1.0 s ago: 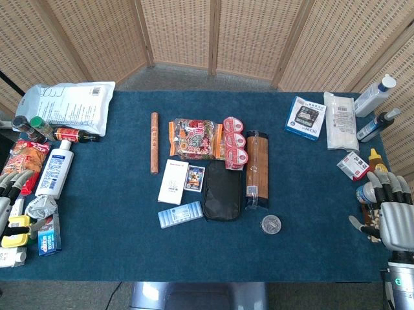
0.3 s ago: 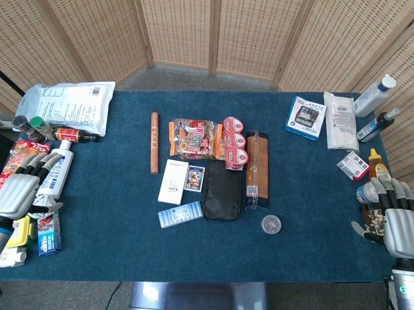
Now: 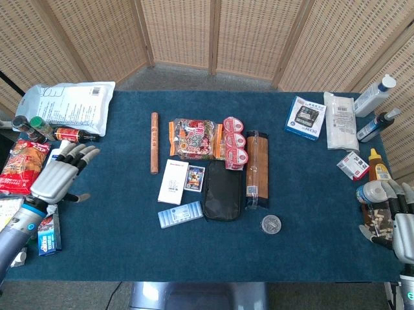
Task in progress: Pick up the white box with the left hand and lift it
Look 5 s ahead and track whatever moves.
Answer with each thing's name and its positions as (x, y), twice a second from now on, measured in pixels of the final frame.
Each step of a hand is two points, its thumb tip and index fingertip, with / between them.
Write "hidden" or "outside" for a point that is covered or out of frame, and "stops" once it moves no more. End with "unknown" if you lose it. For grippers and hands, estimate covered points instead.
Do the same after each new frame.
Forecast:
white box: (173, 182) (173, 182) (173, 182) (173, 182) (173, 182) (174, 182) (172, 183) (162, 186) (157, 187) (156, 176) (153, 153)
brown wooden-colored tube: (155, 143) (155, 143) (155, 143) (155, 143) (155, 143) (155, 143) (153, 143) (148, 143) (143, 142) (139, 141) (138, 141)
left robot hand: (89, 196)/(100, 150) (127, 201)/(151, 167) (141, 202)/(169, 171) (150, 199)/(180, 171) (154, 199)/(187, 175) (158, 199)/(193, 178) (159, 201)/(193, 180) (152, 204)/(186, 180) (150, 203)/(178, 181) (152, 192)/(175, 169) (152, 171)/(172, 140)
right robot hand: (360, 226)/(383, 183) (373, 231)/(402, 188) (382, 234)/(413, 191) (391, 236)/(413, 193) (397, 239)/(413, 196) (404, 241)/(413, 198) (406, 242)/(413, 199) (404, 242)/(413, 198) (404, 242)/(413, 199) (400, 240)/(413, 197) (390, 237)/(413, 194)

